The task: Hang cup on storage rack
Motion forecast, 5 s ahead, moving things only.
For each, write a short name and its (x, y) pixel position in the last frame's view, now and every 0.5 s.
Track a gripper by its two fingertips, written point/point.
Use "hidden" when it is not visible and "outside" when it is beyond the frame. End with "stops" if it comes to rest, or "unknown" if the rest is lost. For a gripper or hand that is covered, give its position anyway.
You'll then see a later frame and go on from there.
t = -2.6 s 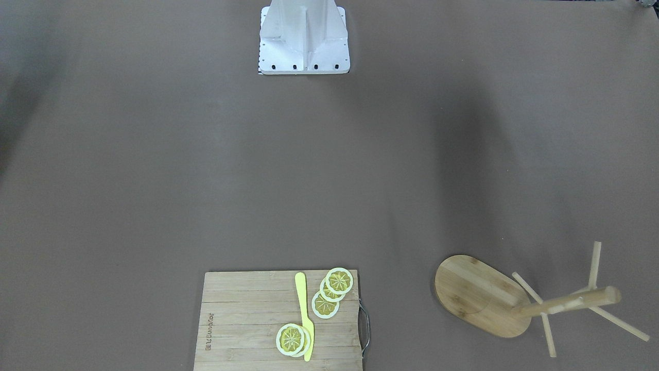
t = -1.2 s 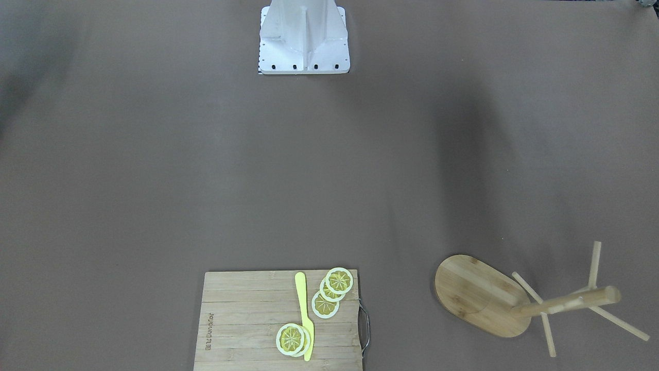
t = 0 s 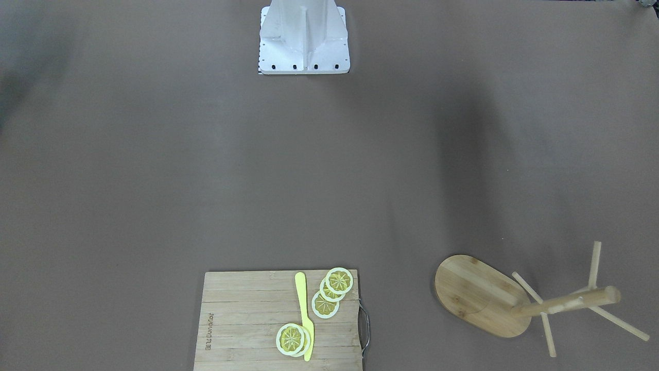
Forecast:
blue mug: hidden hidden hidden hidden hidden (86, 128) (180, 151) (273, 173) (314, 181) (313, 178) (311, 174)
robot's right gripper: outside outside outside outside outside (70, 115)/(69, 114) (222, 138)/(220, 137) (292, 163)/(290, 162) (305, 168)/(304, 167) (301, 164)/(301, 163) (300, 157)/(295, 151)

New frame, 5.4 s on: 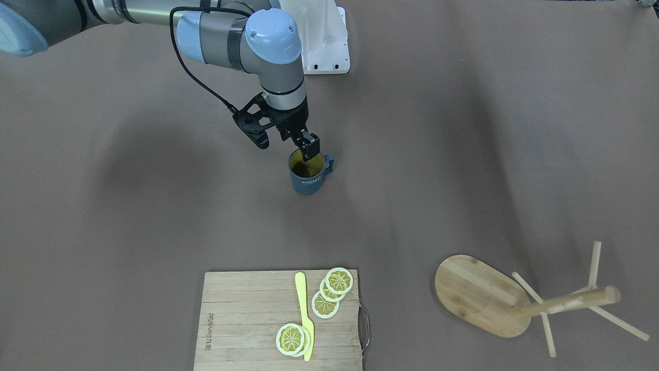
blue mug: (309, 171) (309, 170) (309, 170) (309, 170) (309, 170) (309, 170) (308, 170) (305, 169) (302, 168) (320, 179) (345, 194)
robot's left gripper: outside outside (614, 205)/(572, 184) (484, 203)/(453, 174) (384, 179)/(360, 153) (356, 163)/(335, 136) (336, 167)/(315, 141) (331, 169)/(314, 149) (321, 162)/(316, 156) (311, 147)/(305, 140) (350, 171)/(343, 165)
robot's right gripper: (305, 160)/(287, 143) (281, 145)/(249, 130) (242, 149)/(205, 138) (206, 163)/(166, 154) (192, 175)/(150, 166) (192, 182)/(151, 174) (191, 184)/(150, 176) (191, 184)/(150, 176) (192, 184)/(151, 176) (187, 186)/(145, 178) (184, 188)/(142, 179)

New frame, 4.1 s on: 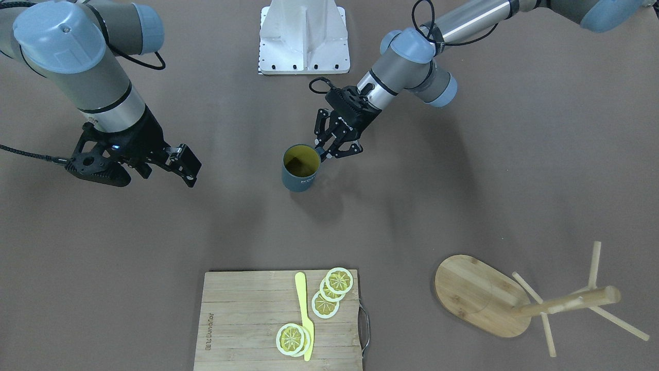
blue mug: (302, 168) (327, 183) (354, 200) (413, 239) (460, 272) (488, 296) (516, 320) (528, 322) (538, 323) (545, 322) (538, 315)
robot's left gripper: (318, 160)/(313, 154) (315, 148)/(308, 141) (366, 182)/(358, 176) (418, 213)/(412, 211) (453, 247)/(450, 248) (483, 278)/(484, 281) (499, 290)/(502, 294) (510, 296)/(517, 301) (524, 294)/(536, 299) (532, 292)/(545, 297) (518, 281)/(530, 286)
robot's right gripper: (191, 185)/(150, 176) (185, 187)/(144, 178) (182, 188)/(140, 180) (156, 188)/(108, 189) (140, 192)/(91, 195) stops

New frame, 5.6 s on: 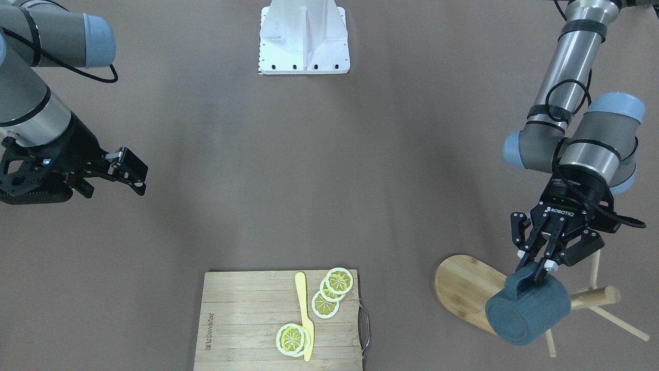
blue mug: (528, 306) (532, 300) (536, 299) (539, 299) (543, 298) (545, 303) stops
robot's left gripper: (518, 278)/(530, 283) (524, 273)/(536, 278) (529, 268)/(541, 273) (531, 269)/(544, 273) (535, 271)/(548, 275) (535, 271)/(558, 280) (543, 258)/(605, 278) (620, 214)/outside outside outside outside
robot's right gripper: (142, 192)/(94, 194) (142, 192)/(94, 194) (143, 191)/(95, 193) (143, 191)/(95, 193) (143, 192)/(95, 194) (144, 192)/(96, 194) (144, 191)/(96, 194) (143, 191)/(95, 193) (134, 191)/(86, 192) (83, 199)/(35, 195) outside

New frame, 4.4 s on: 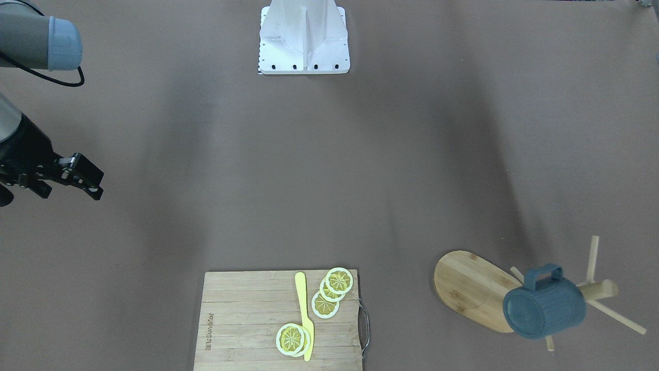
robot's right gripper: (98, 196)/(50, 194) outside outside outside outside outside outside outside outside outside outside

